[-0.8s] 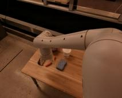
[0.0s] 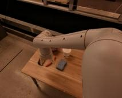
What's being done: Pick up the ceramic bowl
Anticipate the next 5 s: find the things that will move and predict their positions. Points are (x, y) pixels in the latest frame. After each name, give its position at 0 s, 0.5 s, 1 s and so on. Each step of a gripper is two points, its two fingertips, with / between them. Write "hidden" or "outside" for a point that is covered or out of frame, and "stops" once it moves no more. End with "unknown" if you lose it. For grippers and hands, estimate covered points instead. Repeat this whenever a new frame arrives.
dark purple ceramic bowl: (52, 46) (52, 46) (52, 46) (52, 46) (52, 46) (52, 46) (52, 46) (52, 46) (53, 46) (53, 46) (50, 43)
robot's right gripper: (43, 64)/(54, 63) (39, 55)/(51, 53) (39, 54)/(50, 51) (40, 46)/(51, 44) (44, 43)/(55, 42) (44, 46)/(53, 43) (44, 49)/(53, 46) (46, 51)/(54, 48) (48, 50)/(51, 49) (49, 48)/(50, 47) (47, 43)/(48, 43)

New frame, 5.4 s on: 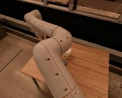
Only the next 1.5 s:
dark purple ceramic bowl: (48, 41) (47, 42) (51, 46) (52, 47)
robot's right gripper: (44, 42)/(44, 41) (41, 44)/(42, 44) (44, 47)/(45, 47) (45, 48)/(46, 48)

